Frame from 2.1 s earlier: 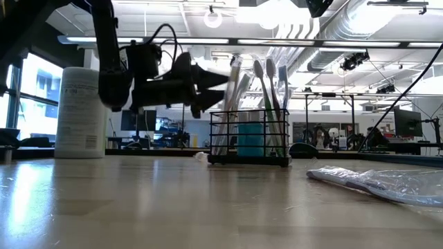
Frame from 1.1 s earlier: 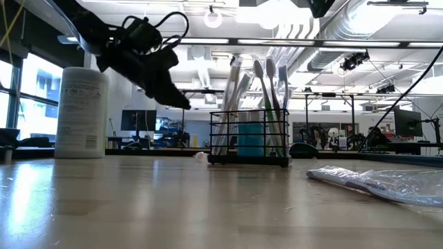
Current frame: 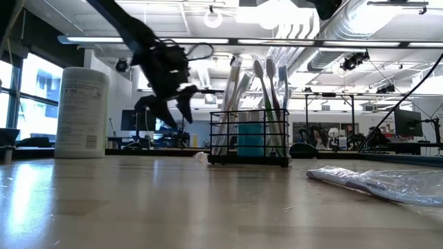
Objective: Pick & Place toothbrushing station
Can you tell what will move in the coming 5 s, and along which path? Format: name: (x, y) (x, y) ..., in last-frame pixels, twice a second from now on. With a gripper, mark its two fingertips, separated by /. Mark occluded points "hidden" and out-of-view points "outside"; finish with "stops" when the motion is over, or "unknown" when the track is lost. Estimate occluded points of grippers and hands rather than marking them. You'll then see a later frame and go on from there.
wrapped pink toothbrush: (201, 157) (201, 157) (201, 157) (198, 157) (190, 156) (187, 156) (186, 156) (185, 157) (183, 157) (175, 135) (181, 61)
robot's left gripper: (191, 123)/(176, 129) (209, 135)/(192, 140) (207, 153)/(190, 157) (201, 165)/(183, 167) (183, 175)/(169, 174) (177, 175)/(174, 175) (180, 176)/(177, 176) (182, 176)/(179, 176) (178, 174)/(177, 174) (172, 138)/(171, 138) (176, 73)/(176, 73)
robot's right gripper: outside outside outside outside/(272, 2) outside/(275, 3) outside outside outside outside outside outside

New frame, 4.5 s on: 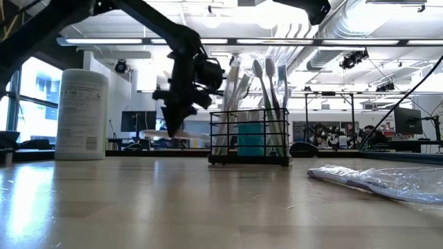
wrapped pink toothbrush: (175, 135) (181, 61) (189, 38) (200, 48) (212, 57) (218, 83) (220, 92) (222, 95) (223, 98) (223, 103) (225, 107)
robot's left gripper: (172, 138)/(171, 138) (176, 73)/(176, 73) (189, 38)/(189, 38) (201, 43)/(200, 42) (217, 62)/(217, 62) (223, 87)/(223, 87) (224, 95)/(225, 94) (227, 98)/(227, 97) (227, 101)/(227, 100) (226, 107)/(226, 106) (235, 112)/(237, 109)

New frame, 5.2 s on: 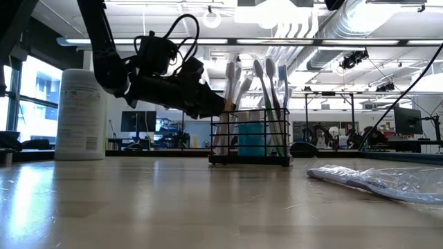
robot's left gripper: (235, 114)/(236, 111) (236, 111)/(237, 107) (237, 103)/(239, 98) (236, 108)/(238, 103) (232, 105)/(233, 100) (229, 100)/(230, 96) (215, 59)/(217, 54) (177, 51)/(173, 44) (163, 39)/(150, 29) (142, 39)/(122, 25) (129, 36)/(104, 19)
robot's right gripper: outside outside outside outside outside outside outside outside/(346, 3) outside (327, 105)/(348, 126) (337, 186)/(369, 187)

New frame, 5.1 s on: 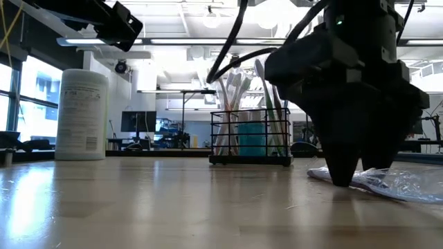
wrapped purple toothbrush: (377, 186) (372, 177) (367, 112) hidden hidden hidden hidden hidden hidden hidden hidden
robot's left gripper: (131, 36)/(106, 20) (123, 67)/(99, 55) (133, 59)/(113, 42) (172, 20)/outside outside outside outside outside outside outside outside
robot's right gripper: (340, 204)/(371, 200) (373, 213)/(376, 211) (360, 128)/(360, 127) (269, 9)/(269, 8) outside outside outside outside outside outside outside

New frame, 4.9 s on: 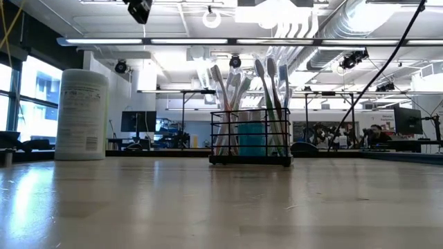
wrapped purple toothbrush: hidden hidden hidden hidden hidden hidden (296, 25) (282, 53) (276, 88) (274, 105) (276, 107)
robot's right gripper: outside outside outside outside outside outside (295, 13)/(296, 13) (280, 40)/(280, 41) (275, 78)/(276, 78) (270, 104)/(271, 104) (271, 108)/(274, 110)

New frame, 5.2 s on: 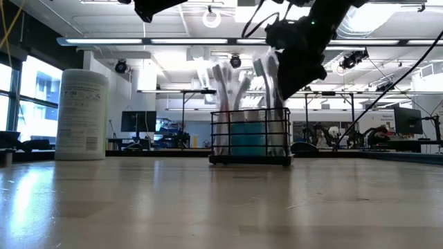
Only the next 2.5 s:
robot's left gripper: outside outside outside (119, 45)/(119, 45) (107, 68)/(107, 68) (90, 77)/(90, 77)
robot's right gripper: (274, 98)/(279, 101) (280, 79)/(284, 83) (317, 34)/(317, 35) (333, 24)/(333, 24) (333, 48)/(333, 48) (337, 62)/(336, 62)

